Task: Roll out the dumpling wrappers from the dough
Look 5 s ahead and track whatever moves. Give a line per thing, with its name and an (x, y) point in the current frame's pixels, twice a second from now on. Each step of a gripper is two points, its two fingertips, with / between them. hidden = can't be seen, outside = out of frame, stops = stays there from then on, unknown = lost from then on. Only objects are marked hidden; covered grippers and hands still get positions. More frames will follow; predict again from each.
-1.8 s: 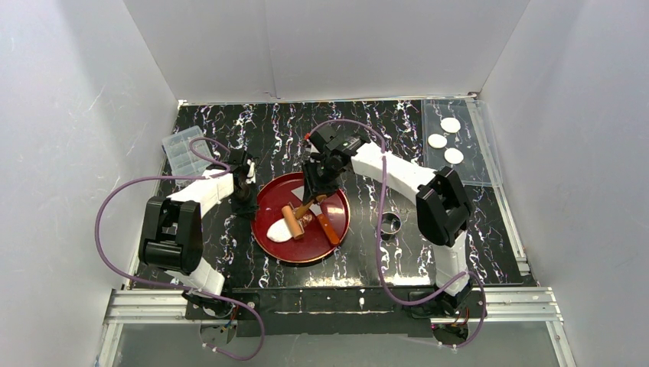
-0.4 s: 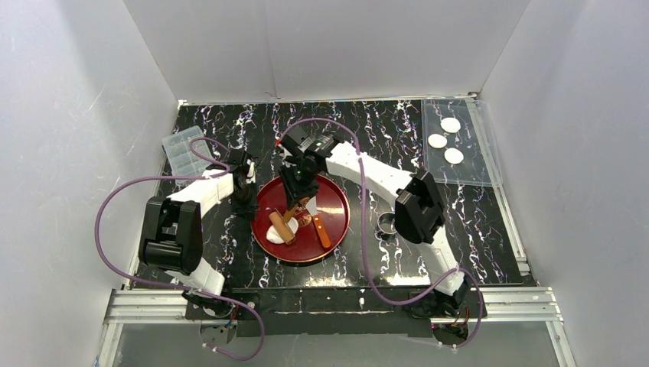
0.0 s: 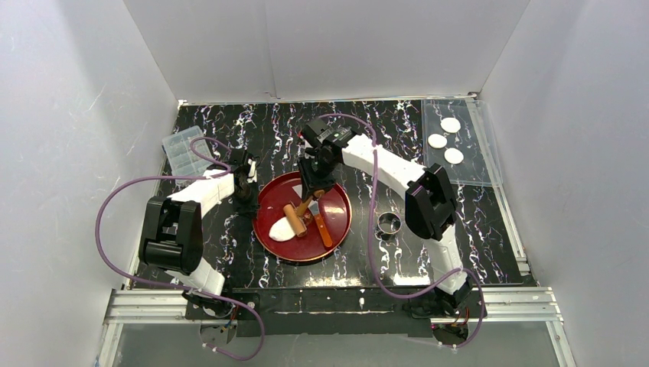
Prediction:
wooden dough roller: (302, 211) (299, 212) (294, 213) (295, 212) (298, 209) (295, 210) (305, 204) (313, 192) (299, 209) (289, 218) (287, 217)
right gripper: (310, 193)/(317, 199) (308, 193)/(315, 199) (302, 195)/(309, 201) (302, 193)/(309, 199) (306, 191)/(313, 196) (301, 192)/(309, 197) (314, 186)/(321, 192) (317, 175)/(324, 181) (306, 190)/(313, 196) (297, 199)/(304, 204) (295, 198)/(303, 204)

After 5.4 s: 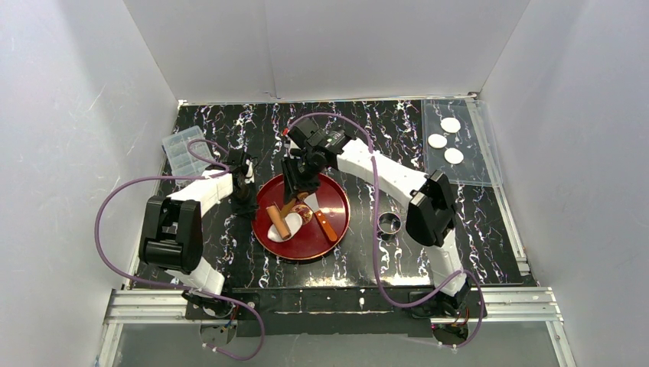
wooden dough roller: (286, 214) (283, 222) (290, 221) (296, 219) (300, 215) (292, 218) (288, 219) (297, 213) (289, 216) (294, 213) (286, 219)
right gripper: (294, 196)/(301, 202) (294, 201)/(301, 208) (303, 202)/(310, 208) (309, 200)/(316, 206) (312, 197)/(319, 203) (301, 199)/(308, 205) (296, 200)/(303, 206) (303, 195)/(310, 200) (298, 198)/(305, 204) (301, 195)/(309, 201) (293, 200)/(300, 207)

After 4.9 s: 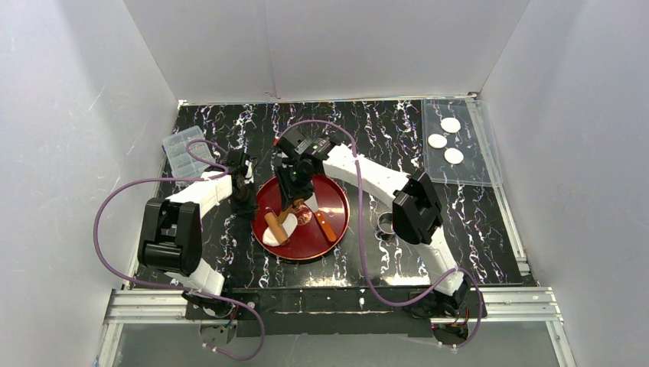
wooden dough roller: (283, 220) (303, 210) (296, 207) (287, 218) (281, 225) (285, 223) (282, 223) (285, 221) (300, 210) (292, 198) (295, 214)
right gripper: (290, 202)/(297, 208) (312, 192)/(319, 198) (302, 191)/(309, 197) (293, 199)/(300, 205) (289, 204)/(296, 209) (294, 203)/(301, 208) (289, 204)/(296, 209) (293, 202)/(300, 207) (307, 192)/(314, 197) (298, 182)/(305, 188) (301, 197)/(308, 202)

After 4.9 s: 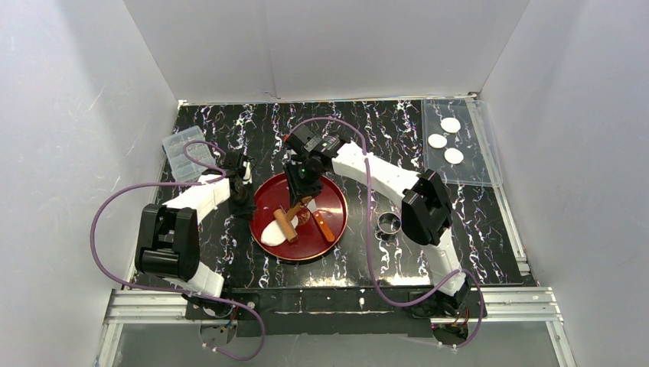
wooden dough roller: (292, 216) (307, 206) (296, 200) (287, 205) (300, 208) (299, 200) (285, 206) (281, 218) (290, 220) (286, 222) (292, 217)
right gripper: (298, 199)/(305, 204) (310, 190)/(317, 195) (303, 184)/(310, 189) (296, 187)/(303, 193) (306, 190)/(313, 196) (305, 184)/(312, 190) (294, 188)/(301, 194) (291, 198)/(298, 204) (299, 200)/(306, 205) (294, 203)/(301, 208) (301, 198)/(308, 204)

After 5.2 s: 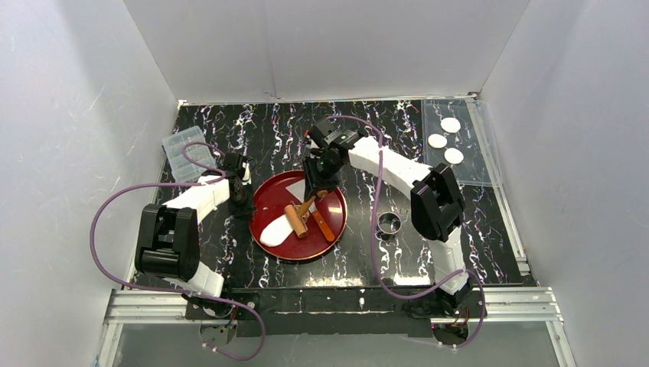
wooden dough roller: (303, 211) (285, 219) (290, 213) (294, 210) (304, 203) (290, 202) (294, 210) (302, 206) (311, 203) (303, 194) (292, 218)
right gripper: (313, 193)/(320, 199) (293, 200)/(300, 206) (295, 195)/(302, 200) (298, 194)/(306, 199) (308, 185)/(315, 191) (296, 185)/(303, 191) (300, 193)/(307, 198) (306, 190)/(313, 195) (319, 187)/(326, 193) (311, 179)/(318, 185) (300, 200)/(308, 206)

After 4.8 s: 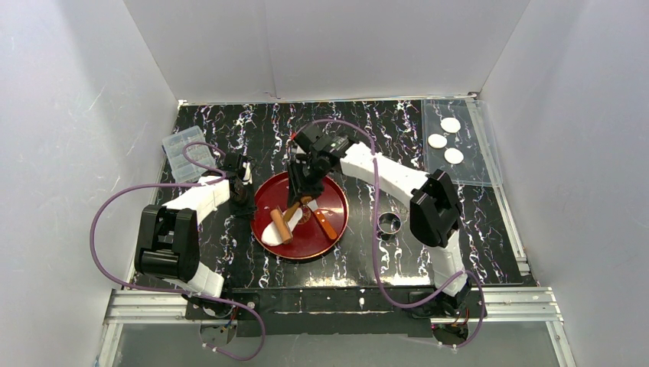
wooden dough roller: (289, 217) (297, 221) (313, 211) (293, 207) (288, 216) (305, 212) (308, 208) (293, 211) (285, 215) stops
right gripper: (298, 199)/(305, 205) (305, 203)/(312, 208) (318, 194)/(325, 199) (300, 193)/(307, 198) (298, 200)/(305, 206) (313, 197)/(320, 202) (315, 192)/(322, 197) (302, 193)/(309, 199) (295, 197)/(302, 203) (295, 200)/(302, 206) (300, 202)/(307, 208)

